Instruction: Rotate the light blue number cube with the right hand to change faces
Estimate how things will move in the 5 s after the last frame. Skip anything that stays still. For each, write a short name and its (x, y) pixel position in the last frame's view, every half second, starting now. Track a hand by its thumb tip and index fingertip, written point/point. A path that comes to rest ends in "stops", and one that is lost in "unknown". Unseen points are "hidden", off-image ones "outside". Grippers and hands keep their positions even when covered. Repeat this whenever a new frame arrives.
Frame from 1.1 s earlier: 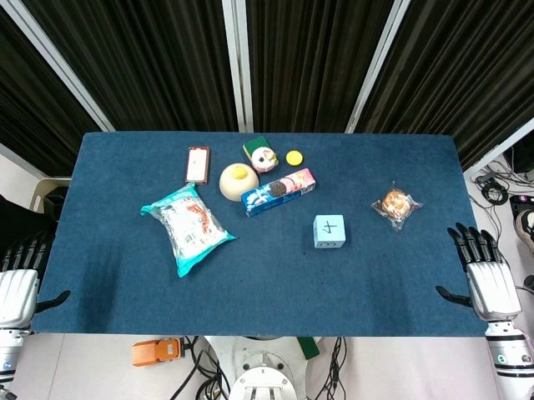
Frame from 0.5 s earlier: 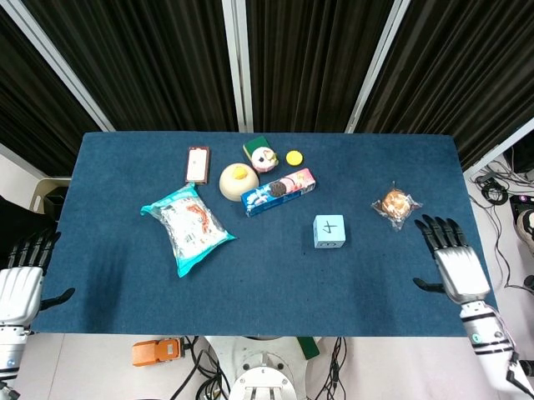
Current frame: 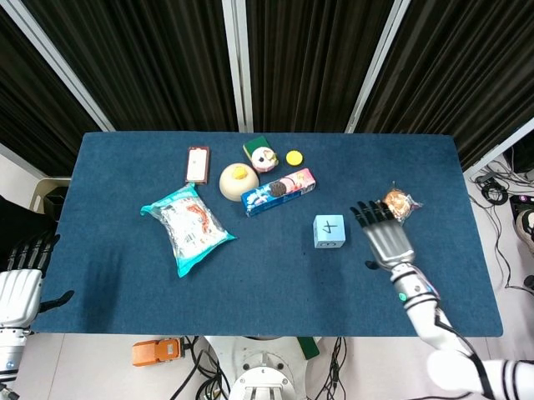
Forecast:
light blue number cube: (330, 231) (330, 231) (330, 231) (321, 230) (319, 230) (324, 234) (327, 238) (327, 238) (327, 238) (325, 237) (321, 234)
right robot hand: (366, 262)/(351, 208) (322, 244)/(312, 206) (321, 244)/(314, 209) (314, 243)/(312, 208) (313, 242)/(317, 210) (321, 246)/(326, 210) (335, 254)/(334, 206) (343, 257)/(339, 203) (330, 257)/(329, 208) (318, 253)/(317, 214) (313, 248)/(313, 215)

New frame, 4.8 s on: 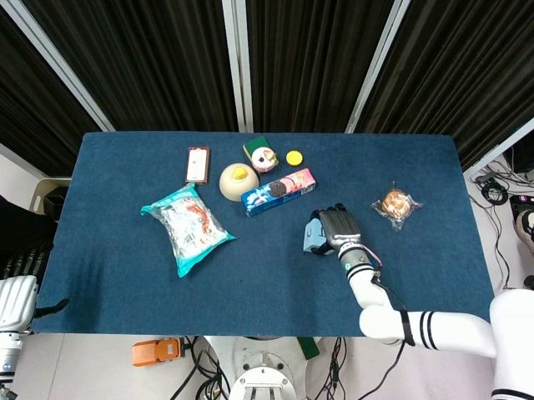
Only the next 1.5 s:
left robot hand: (68, 300)/(52, 245) (74, 297)/(60, 242) stops
right robot hand: (312, 250)/(312, 216) (314, 246)/(314, 213) (320, 248)/(321, 216) (330, 251)/(332, 209)

